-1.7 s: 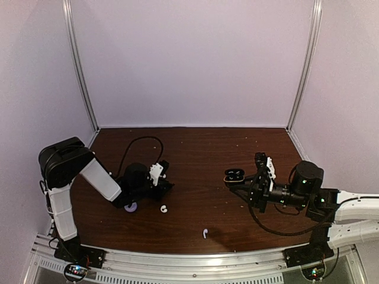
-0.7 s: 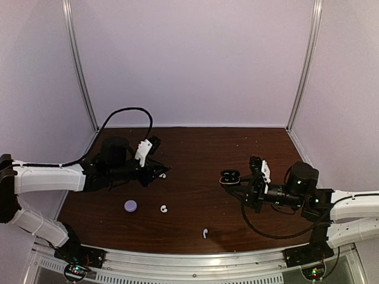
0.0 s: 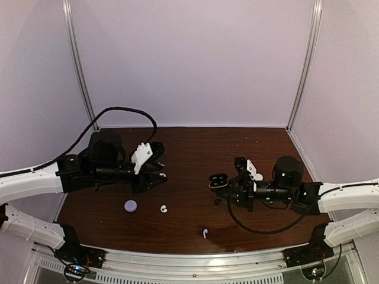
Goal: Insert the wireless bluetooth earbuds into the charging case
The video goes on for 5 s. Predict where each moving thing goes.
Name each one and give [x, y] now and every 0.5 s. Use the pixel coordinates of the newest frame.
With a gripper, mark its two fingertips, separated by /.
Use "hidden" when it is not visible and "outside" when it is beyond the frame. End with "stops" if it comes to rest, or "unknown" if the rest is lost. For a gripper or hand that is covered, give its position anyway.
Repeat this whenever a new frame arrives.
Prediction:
black charging case: [219, 181] [236, 171] [250, 162] [255, 161] [257, 161] [255, 163] [255, 163] [256, 162] [258, 162] [258, 160] [258, 158]
robot's left gripper: [162, 168]/[167, 180] [191, 189]/[195, 199] [212, 195]/[216, 205] [225, 192]/[228, 203] [222, 198]/[223, 202] [190, 207]/[191, 210] [178, 202]/[182, 211] [182, 202]/[185, 210] [182, 208]/[184, 213] [183, 209]/[184, 212] [188, 168]/[190, 170]
robot's right gripper: [217, 193]/[218, 187] [236, 177]/[239, 173] [245, 173]/[247, 170] [249, 171]/[251, 168] [252, 171]/[255, 168] [251, 172]/[253, 169] [248, 174]/[251, 171] [251, 172]/[254, 169] [253, 171]/[255, 169] [252, 172]/[254, 169] [252, 167]/[254, 164]

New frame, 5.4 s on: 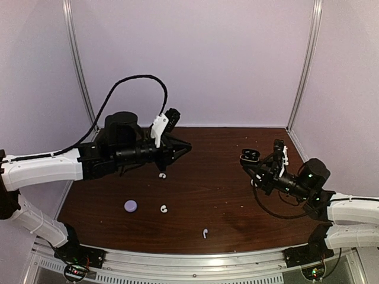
black charging case: [250, 157] [229, 162] [222, 161] [220, 161] [220, 160] [222, 158] [223, 157] [222, 158] [219, 176] [216, 191] [214, 194]
black earbud: [190, 147] [200, 149] [209, 153] [213, 155] [215, 156] [217, 156] [216, 156] [213, 156] [209, 176] [206, 192] [205, 196]
robot's left gripper: [188, 145]/[190, 148] [198, 146]/[200, 149] [207, 151]/[209, 154] [210, 154]/[212, 157] [212, 154]/[214, 157] [212, 153]/[214, 156] [212, 155]/[216, 162] [205, 157]/[211, 173] [185, 150]/[191, 184] [193, 164]/[192, 199] [198, 167]/[197, 200]
robot's right gripper: [244, 166]/[246, 162] [224, 172]/[226, 166] [216, 170]/[219, 164] [213, 170]/[216, 164] [212, 170]/[215, 163] [214, 168]/[217, 162] [215, 167]/[218, 160] [216, 167]/[218, 160] [215, 187]/[216, 180] [215, 206]/[213, 199] [213, 210]/[211, 204]

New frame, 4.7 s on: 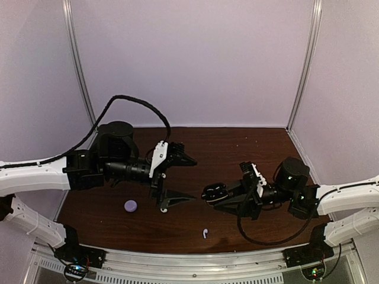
black charging case: [215, 193] [214, 195] [212, 197] [210, 196] [209, 194] [210, 194] [210, 192] [222, 184] [230, 181] [236, 179] [240, 177]
black earbud: [205, 195] [205, 197] [204, 199] [203, 197] hidden hidden [178, 248] [163, 264] [160, 267] stops
robot's left gripper: [196, 164]/[195, 199] [200, 170]/[199, 203] [203, 170]/[202, 202] [205, 170]/[203, 202] [207, 166]/[207, 199] [205, 161]/[207, 195] [199, 156]/[202, 191] [184, 157]/[194, 185] [164, 217]/[170, 233] [157, 257]/[165, 269] [158, 261]/[166, 269]
robot's right gripper: [214, 207]/[212, 200] [212, 210]/[210, 203] [211, 210]/[209, 203] [209, 210]/[207, 203] [208, 208]/[206, 201] [207, 207]/[206, 200] [208, 207]/[207, 200] [218, 196]/[218, 190] [231, 189]/[232, 185] [233, 190]/[234, 186] [236, 188]/[237, 184]

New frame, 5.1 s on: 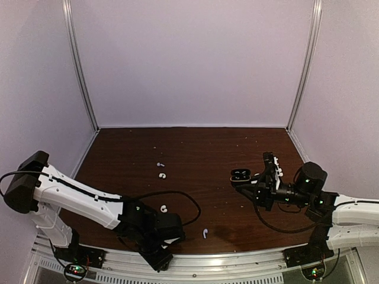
black charging case: [240, 176] [240, 177] [240, 177] [241, 176] [247, 171] [248, 170] [248, 170] [249, 169] [246, 170] [237, 172] [229, 177]
black earbud: [160, 267] [160, 267] [161, 259] [167, 236] [176, 215] hidden hidden hidden [179, 159] [195, 167] [214, 176]
robot's left gripper: [158, 261]/[166, 269] [157, 263]/[163, 269] [158, 264]/[162, 267] [167, 231]/[171, 234] [179, 206]/[182, 209] [173, 213]/[177, 217] [172, 215]/[176, 220] [174, 212]/[176, 215] [178, 165]/[182, 168] [193, 157]/[196, 162] [213, 173]/[215, 179]
robot's right gripper: [237, 188]/[238, 183] [237, 188]/[238, 183] [237, 188]/[238, 183] [237, 187]/[238, 183] [242, 181]/[244, 177] [243, 180]/[245, 176] [243, 180]/[245, 176] [244, 180]/[245, 176] [241, 181]/[242, 176] [230, 187]/[230, 180] [224, 190]/[224, 183]

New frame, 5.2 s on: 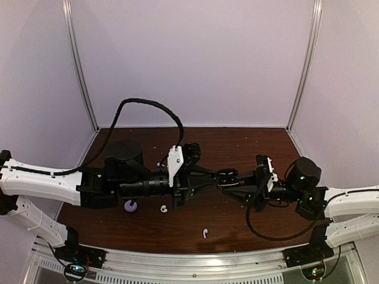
black earbud: [219, 177] [222, 179] [224, 180] [224, 182] [224, 183] [224, 183] [223, 182] [223, 182] [224, 183] [223, 180] [223, 179]
robot's left gripper: [216, 175]/[217, 181] [219, 171]/[221, 177] [220, 173]/[222, 179] [221, 177]/[223, 183] [221, 178]/[222, 184] [219, 179]/[220, 185] [219, 185]/[219, 191] [220, 188]/[220, 194] [218, 175]/[219, 182] [219, 170]/[221, 176] [221, 169]/[224, 175]

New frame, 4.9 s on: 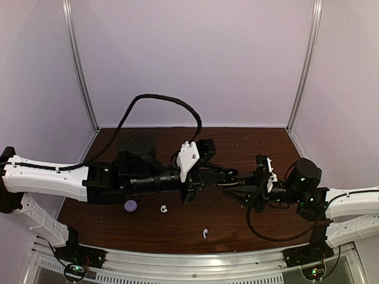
black charging case: [227, 178] [228, 179] [228, 179] [229, 179] [230, 179] [228, 186] [224, 192] [227, 181] [232, 169] stops
black earbud: [223, 179] [224, 180] [224, 180] [225, 179] [225, 180] [223, 187] [220, 194] [222, 183] [227, 169] stops
robot's left gripper: [221, 169]/[224, 175] [221, 170]/[224, 176] [221, 171]/[224, 176] [223, 170]/[226, 176] [222, 168]/[224, 174] [218, 180]/[217, 187] [218, 201]/[216, 208] [215, 180]/[216, 186] [211, 151]/[214, 155] [216, 155]/[220, 158] [220, 161]/[223, 165]
robot's right gripper: [223, 191]/[223, 184] [223, 191]/[224, 185] [224, 190]/[224, 184] [224, 190]/[224, 183] [225, 189]/[226, 182] [222, 200]/[221, 192] [221, 211]/[218, 203] [224, 189]/[224, 182] [227, 178]/[229, 171] stops

